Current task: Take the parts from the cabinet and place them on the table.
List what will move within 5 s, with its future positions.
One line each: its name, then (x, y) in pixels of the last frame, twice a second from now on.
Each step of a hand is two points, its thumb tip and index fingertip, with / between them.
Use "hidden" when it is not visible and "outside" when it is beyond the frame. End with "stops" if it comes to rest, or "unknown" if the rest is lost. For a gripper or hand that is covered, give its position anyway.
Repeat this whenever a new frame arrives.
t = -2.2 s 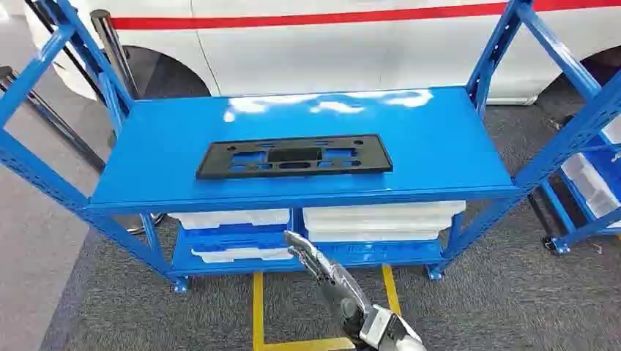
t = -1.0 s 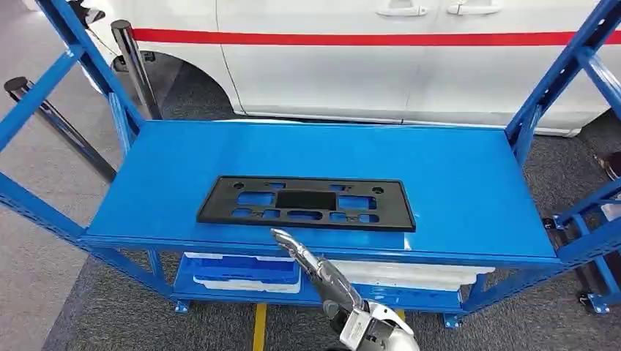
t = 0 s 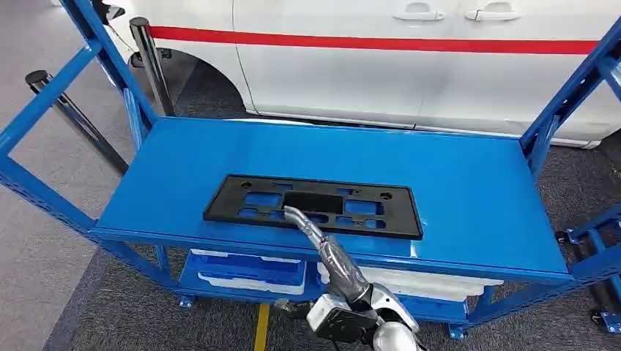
black license plate holder: (313, 207) (317, 206) (320, 206) (323, 206) (311, 206) (310, 211) (308, 215) (316, 215) (321, 221) (324, 223) (328, 217)
right robot hand: (277, 303)/(284, 208) (293, 288)/(296, 203) (309, 272)/(307, 198) (325, 256)/(318, 193) (328, 256)/(322, 194) (328, 258)/(320, 197) (326, 258)/(317, 197) (328, 250)/(317, 213) (334, 247)/(321, 218) (337, 246)/(324, 220) (341, 245)/(330, 218)

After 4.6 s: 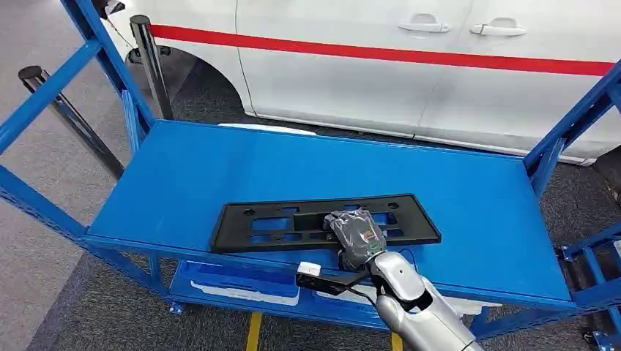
black license plate holder: (325, 223) (329, 216) (334, 211) (338, 216) (324, 219) (287, 217) (281, 219) (282, 221) stops
right robot hand: (338, 246)/(325, 220) (341, 245)/(332, 218) (345, 245)/(338, 217) (347, 247)/(341, 220) (339, 252)/(334, 225) (320, 255)/(316, 229) (315, 259)/(311, 232) (316, 262)/(313, 236) (317, 267)/(316, 239) stops

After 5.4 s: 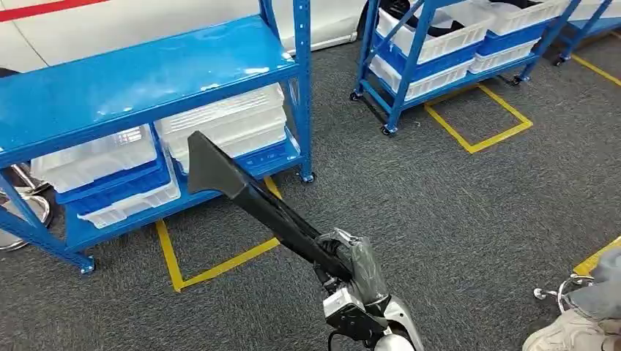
black license plate holder: (287, 222) (289, 224) (289, 228) (288, 231) (286, 228) (286, 218) (285, 214) (283, 211) (299, 202) (325, 198) (345, 198)
right robot hand: (319, 266)/(318, 239) (320, 269)/(319, 242) (320, 275)/(318, 247) (319, 279)/(317, 252) (318, 278)/(315, 251) (316, 270)/(315, 240) (316, 269)/(315, 238) (315, 269)/(314, 236) (330, 265)/(331, 232) (347, 261)/(353, 233) (359, 261)/(372, 235)

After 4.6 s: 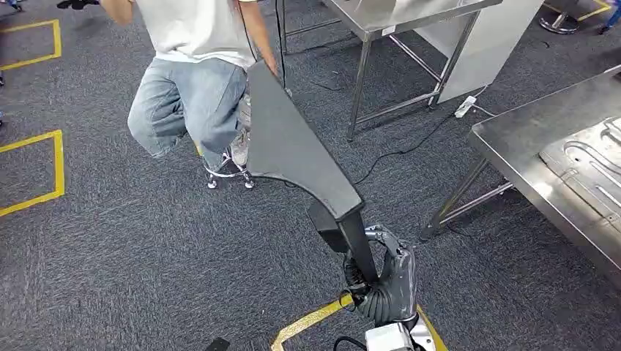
black license plate holder: (331, 197) (348, 198) (349, 199) (348, 198) (337, 186) (314, 187) (291, 188) (283, 185) (283, 183) (286, 185) (293, 184)
right robot hand: (350, 260)/(358, 233) (361, 261)/(376, 236) (362, 262)/(376, 237) (362, 260)/(376, 237) (351, 249)/(362, 224) (335, 248)/(343, 220) (319, 246)/(325, 216) (313, 243)/(318, 213) (313, 242)/(318, 213) (317, 245)/(321, 215) (322, 245)/(327, 215)

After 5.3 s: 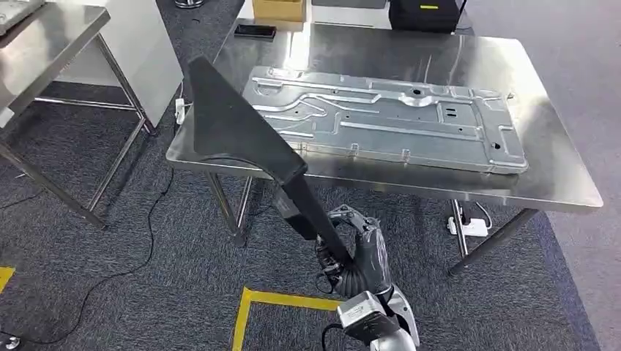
black license plate holder: (292, 184) (310, 165) (313, 166) (324, 165) (317, 166) (313, 169) (305, 181) (307, 174) (322, 161) (330, 175) (330, 201)
right robot hand: (322, 245)/(327, 215) (331, 231)/(343, 204) (331, 231)/(344, 207) (337, 231)/(348, 209) (338, 234)/(343, 207) (339, 242)/(344, 204) (337, 243)/(337, 206) (336, 229)/(330, 193) (339, 211)/(335, 175) (330, 217)/(325, 176) (313, 240)/(302, 187)

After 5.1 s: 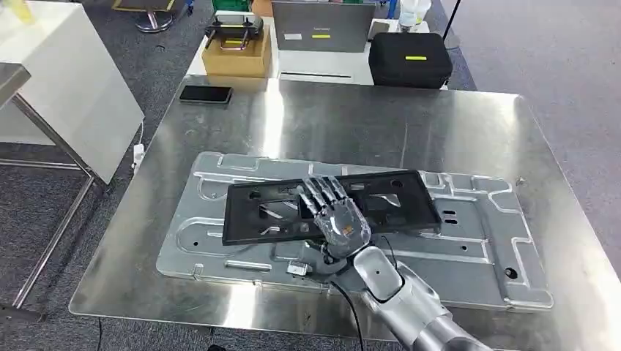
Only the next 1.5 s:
black license plate holder: (330, 207) (315, 207) (320, 189) (323, 175)
right robot hand: (310, 244)/(297, 189) (298, 257)/(294, 197) stops

